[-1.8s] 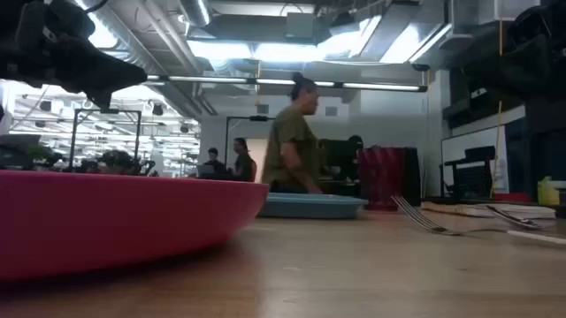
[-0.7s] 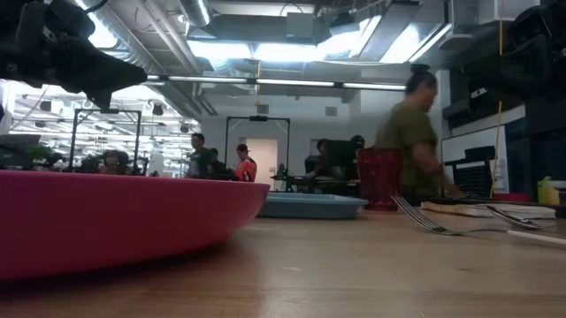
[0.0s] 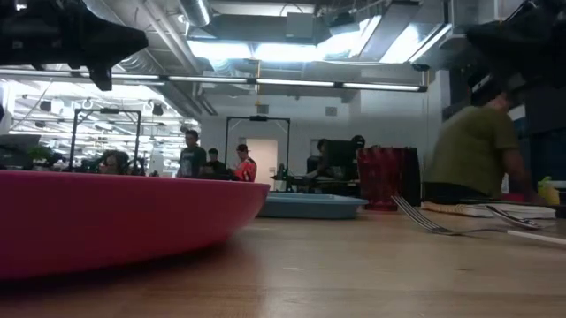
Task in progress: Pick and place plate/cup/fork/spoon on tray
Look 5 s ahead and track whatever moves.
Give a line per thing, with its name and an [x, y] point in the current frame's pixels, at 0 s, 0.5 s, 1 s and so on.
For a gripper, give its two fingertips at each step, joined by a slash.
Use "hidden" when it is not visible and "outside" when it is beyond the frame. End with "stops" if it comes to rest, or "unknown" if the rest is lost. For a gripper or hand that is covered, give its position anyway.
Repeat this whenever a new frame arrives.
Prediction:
robot's left gripper: [147, 41]/[145, 36] [146, 31]/[144, 26] [146, 29]/[144, 25] [145, 27]/[143, 23] [146, 29]/[144, 25] [149, 38]/[147, 35] [150, 48]/[148, 45] [150, 49]/[149, 46] [150, 50]/[149, 47] stops
robot's right gripper: [475, 36]/[472, 39] outside outside [392, 71]/[393, 71] [389, 136]/[390, 137] [387, 159]/[388, 159] [398, 155]/[401, 151] [396, 154]/[401, 153] [390, 150]/[393, 149] [364, 151]/[367, 150] [370, 154]/[373, 153]

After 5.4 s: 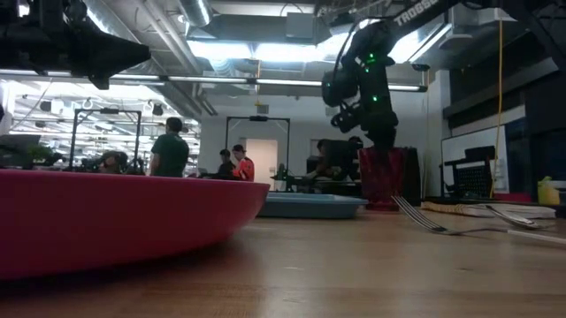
red textured cup: [382, 178] [375, 168] [342, 138] [303, 130] [303, 159] [303, 169] [302, 174] [307, 176] stops
robot's right gripper: [386, 176]/[387, 175] [385, 179]/[385, 179] [341, 121]/[341, 122] [306, 130]/[307, 130] [312, 160]/[313, 160] [312, 164]/[314, 164] [312, 161]/[314, 162] [308, 137]/[309, 138] [343, 129]/[344, 130] [497, 138]/[497, 137] outside

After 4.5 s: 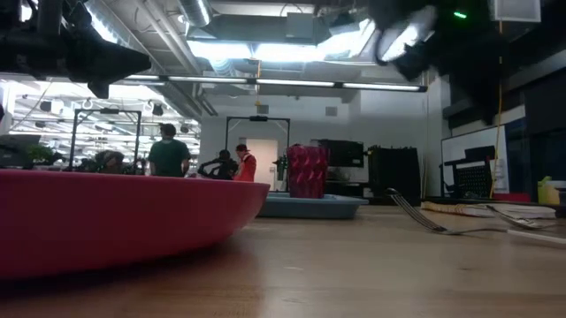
pink plate: [106, 222] [106, 222] [106, 222] [106, 222] [106, 222] [106, 222] [106, 222] [106, 222] [106, 222] [106, 222] [128, 153]
robot's left gripper: [150, 63]/[149, 60] [150, 63]/[149, 60] [147, 55]/[145, 50] outside outside [157, 10]/[153, 0] [88, 104]/[87, 99] [85, 125]/[84, 120] [61, 156]/[62, 152] [47, 191]/[49, 185] [38, 221]/[39, 220]
robot's right gripper: [497, 138]/[497, 137] outside [530, 188]/[532, 190] [492, 185]/[494, 185] [448, 166]/[450, 165] stops

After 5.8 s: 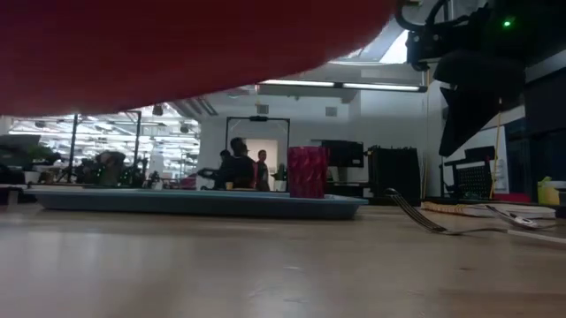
pink plate: [164, 42] [180, 110] [182, 157] [176, 172] [167, 184] [163, 188] [163, 188] [163, 188] [163, 188] [165, 188] [172, 188]
robot's left gripper: [183, 84]/[183, 84] [169, 94]/[169, 94] [162, 135]/[162, 135] [153, 160]/[156, 161] [153, 159]/[156, 162] [141, 159]/[143, 158] [100, 136]/[97, 142] [80, 139]/[84, 142] [91, 162]/[94, 164] [95, 182]/[96, 183] [103, 185]/[103, 186]
robot's right gripper: [445, 168]/[447, 167] [443, 168]/[445, 168] [443, 169]/[444, 168] [443, 169]/[445, 169] [443, 169]/[445, 169] [456, 175]/[456, 174] stops

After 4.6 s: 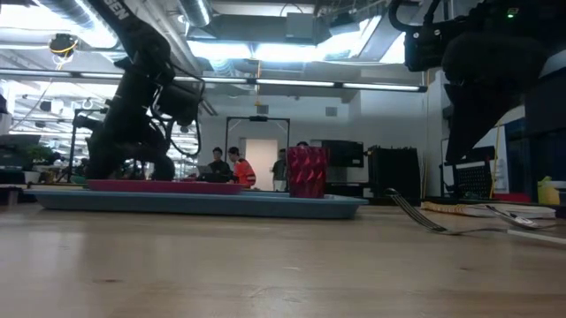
robot's left gripper: [96, 183]/[97, 183] [101, 180]/[102, 180] [147, 138]/[147, 138] [160, 123]/[160, 123] [184, 110]/[184, 110] [191, 106]/[191, 106] [200, 113]/[200, 112] stops
robot's right gripper: [452, 175]/[453, 175] [452, 175]/[453, 175] [449, 174]/[450, 174] [534, 189]/[534, 188] outside outside outside outside outside outside outside

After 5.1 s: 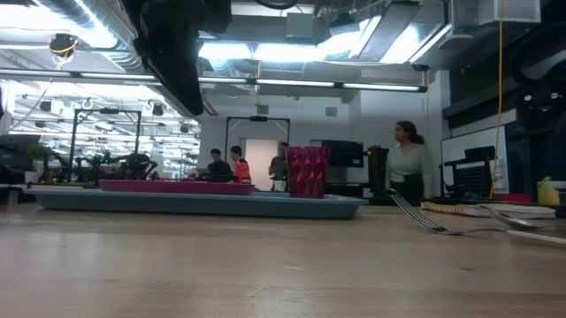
spoon with orange handle: [526, 222] [526, 222] [522, 184] [453, 133] [392, 141] [332, 149] [320, 160] [320, 173] [320, 183] hidden hidden
robot's left gripper: [200, 115]/[200, 115] [199, 115]/[200, 115] [179, 118]/[179, 118] [139, 122]/[138, 122] [34, 156]/[32, 157] [27, 106]/[24, 106] [21, 87]/[18, 86] outside outside stops
robot's right gripper: outside outside [538, 200]/[538, 200] [430, 145]/[430, 145] [346, 122]/[346, 122] [310, 141]/[310, 141] [311, 186]/[311, 186] [314, 190]/[314, 190] [314, 191]/[315, 191] [310, 214]/[311, 215] [306, 212]/[308, 214]

